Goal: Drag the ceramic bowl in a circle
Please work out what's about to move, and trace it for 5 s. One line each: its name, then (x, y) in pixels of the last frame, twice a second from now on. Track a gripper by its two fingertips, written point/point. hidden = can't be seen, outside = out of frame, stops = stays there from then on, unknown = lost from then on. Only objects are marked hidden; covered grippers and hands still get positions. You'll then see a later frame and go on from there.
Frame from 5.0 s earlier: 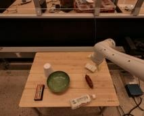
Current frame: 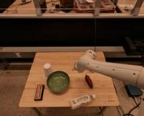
robot's right gripper: (79, 72)/(71, 69) (74, 72)/(66, 70) (73, 72)/(65, 70) (72, 74)/(65, 72) (71, 75)/(63, 73) (73, 75)/(65, 73) (73, 72)/(62, 69) (75, 76)/(62, 73) (74, 79)/(61, 78) (72, 79)/(66, 78) (73, 81)/(66, 80)

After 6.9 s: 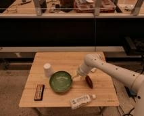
green ceramic bowl: (61, 82) (61, 82) (61, 82) (61, 82) (62, 82) (63, 81) (63, 81) (67, 80) (67, 80) (68, 79) (76, 74)
robot's right gripper: (81, 79)/(70, 78) (79, 78)/(67, 78) (77, 78)/(65, 78) (74, 79)/(65, 79) (74, 80)/(65, 79) (72, 80)/(70, 79) (73, 80)/(72, 80) (81, 81)/(78, 80) (79, 79)/(75, 78) (78, 77)/(77, 77) (85, 76)/(84, 75)

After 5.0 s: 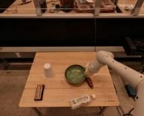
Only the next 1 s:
green ceramic bowl: (76, 74) (80, 71) (73, 67)
robot's right gripper: (85, 76)/(84, 75) (90, 73)/(89, 72) (82, 67)/(81, 66)

